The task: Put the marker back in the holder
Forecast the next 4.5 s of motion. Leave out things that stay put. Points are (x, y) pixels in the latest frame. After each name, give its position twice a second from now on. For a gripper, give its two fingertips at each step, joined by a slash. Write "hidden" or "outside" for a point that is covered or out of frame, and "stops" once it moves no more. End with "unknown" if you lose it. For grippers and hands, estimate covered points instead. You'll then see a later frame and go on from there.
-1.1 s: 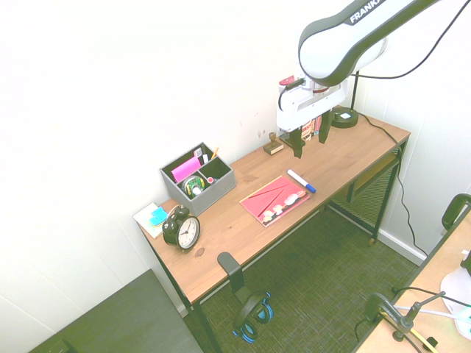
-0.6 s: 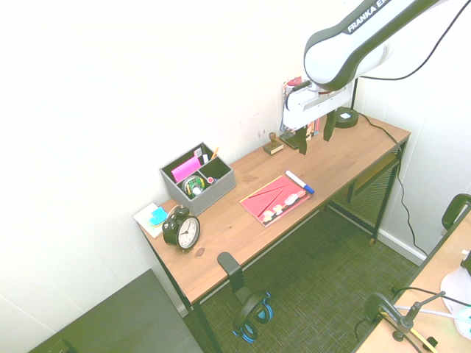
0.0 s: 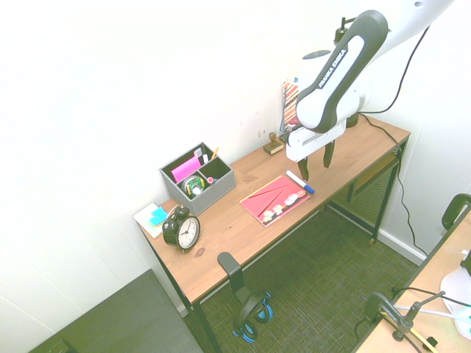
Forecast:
white marker with blue cap: (300, 182) (300, 182) (301, 182) (305, 179) (308, 177) (308, 173) (284, 160) (230, 163) (217, 171) (219, 173)
gripper: (325, 168)/(306, 180) (325, 175)/(306, 186) (322, 175)/(304, 187) (321, 176)/(307, 185) (321, 179)/(313, 184) (317, 180)/(316, 181) (289, 165)/(287, 165) (234, 167)/(232, 167) (224, 174)/(222, 173) (223, 174)/(221, 173)

